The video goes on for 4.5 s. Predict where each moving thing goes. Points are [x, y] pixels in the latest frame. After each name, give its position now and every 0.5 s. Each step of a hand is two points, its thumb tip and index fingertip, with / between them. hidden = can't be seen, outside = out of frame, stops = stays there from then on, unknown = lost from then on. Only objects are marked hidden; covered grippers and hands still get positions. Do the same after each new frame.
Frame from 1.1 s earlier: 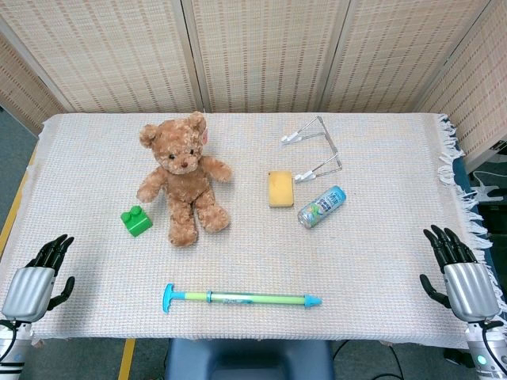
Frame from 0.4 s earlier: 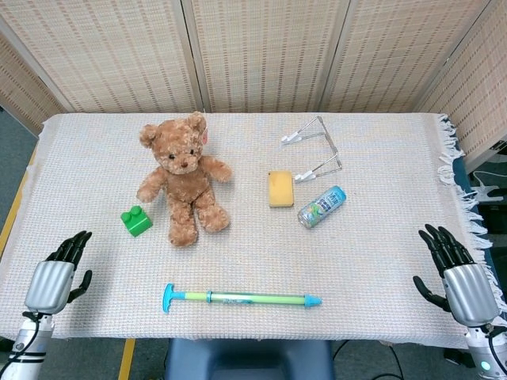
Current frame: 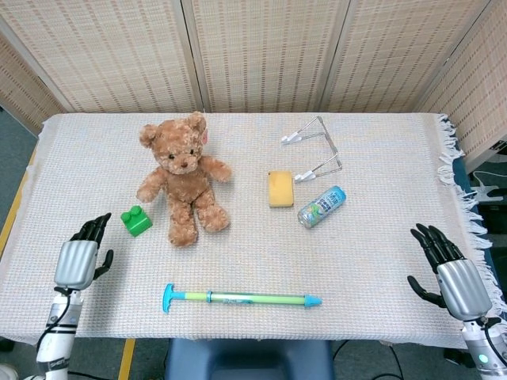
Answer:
left robot hand: [111, 251]/[110, 214] [139, 226]/[131, 191] [148, 211]/[135, 184] [157, 206]/[144, 183] [161, 204]/[149, 183] [157, 202]/[150, 186] [161, 205]/[156, 188] stops
right robot hand: [410, 277]/[411, 230] [406, 281]/[407, 234] [403, 283]/[404, 235] [402, 283]/[403, 236] [401, 284]/[401, 237] stops

